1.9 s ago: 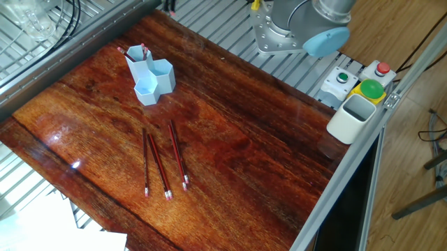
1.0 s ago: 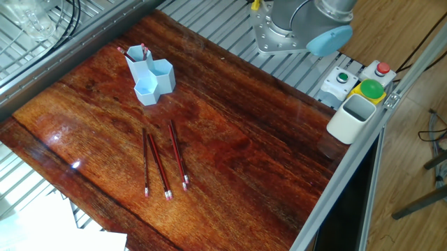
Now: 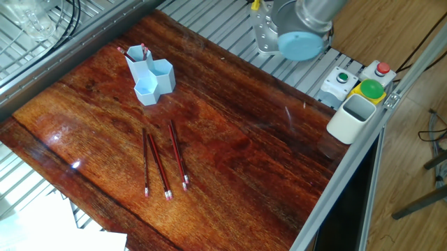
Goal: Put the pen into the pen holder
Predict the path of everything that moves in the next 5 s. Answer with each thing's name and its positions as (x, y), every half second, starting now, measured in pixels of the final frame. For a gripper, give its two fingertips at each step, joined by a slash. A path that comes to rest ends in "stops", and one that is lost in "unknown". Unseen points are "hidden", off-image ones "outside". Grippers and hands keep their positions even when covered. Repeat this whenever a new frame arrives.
red pencil with eraser: hidden hidden (159, 10) (158, 22) (160, 31) (161, 38) (162, 41) (163, 44) (165, 44) (165, 43) (159, 44)
gripper: outside outside (162, 1)/(162, 1) (162, 15)/(162, 15) (163, 25)/(163, 25) (165, 31)/(164, 31) (166, 36)/(166, 36) (166, 39)/(166, 39) (169, 39)/(168, 39) (168, 39)/(167, 39) (162, 39)/(161, 39)

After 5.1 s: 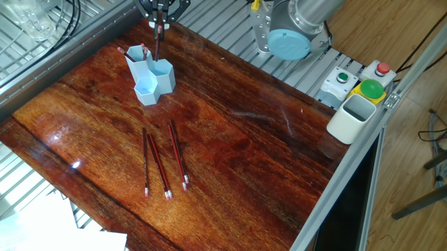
red pencil with eraser: (158, 44) (159, 45) (162, 48) (164, 51) (165, 53) (166, 59) (166, 69) (166, 73) stops
gripper: (161, 39)/(160, 39) (162, 41)/(162, 41) (164, 44)/(164, 44) (166, 47)/(166, 47) (169, 49)/(164, 49) (172, 49)/(161, 49) (169, 45)/(160, 44) (168, 34)/(165, 33) (180, 27)/(179, 26) (196, 16)/(195, 16) (200, 13)/(200, 13)

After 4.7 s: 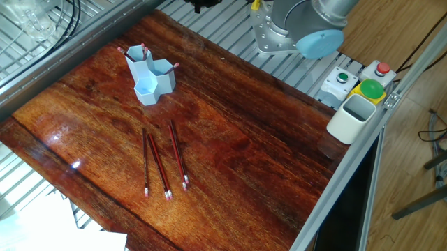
gripper: (198, 12)/(198, 12) (201, 15)/(201, 15) (204, 21)/(204, 21) (205, 23)/(204, 22) (207, 33)/(207, 33) (213, 64)/(212, 64) (214, 65)/(213, 65) (202, 84)/(202, 84) (194, 114)/(193, 114) (202, 114)/(202, 114) (197, 133)/(197, 133)

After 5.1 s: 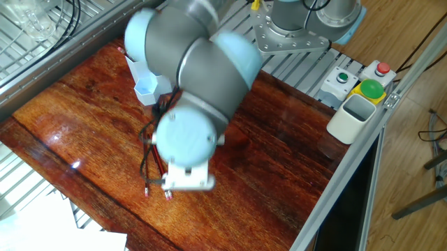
gripper: (195, 138)/(195, 138) (185, 154)/(185, 154) (177, 162)/(177, 162) (176, 166)/(176, 166) (179, 168)/(179, 168) (188, 168)/(187, 168) (198, 166)/(197, 166) (194, 165)/(194, 165) (185, 168)/(185, 168) (176, 172)/(175, 172) (174, 169)/(174, 169)

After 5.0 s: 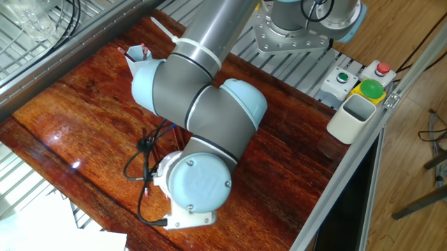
gripper: (172, 170)/(172, 170) (182, 167)/(181, 167) (185, 168)/(185, 168) (170, 170)/(169, 171) (181, 168)/(181, 168) (190, 160)/(190, 160) (197, 160)/(196, 160) (198, 156)/(196, 157) (202, 157)/(187, 161) (199, 161)/(185, 166) (199, 160)/(187, 165)

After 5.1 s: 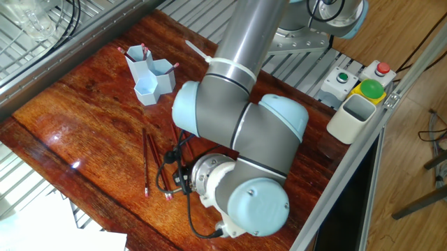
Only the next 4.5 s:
red pencil with eraser: (191, 151) (191, 151) (191, 151) (192, 150) hidden (184, 123) (185, 122) (190, 122) (195, 112) (196, 93)
gripper: (199, 160)/(187, 164) (199, 158)/(188, 162) (196, 159)/(194, 159) (196, 161)/(196, 161) (195, 147)/(195, 147) (191, 127)/(191, 128) (189, 132)/(189, 132) (193, 139)/(192, 139) (203, 116)/(202, 116) (202, 104)/(201, 104)

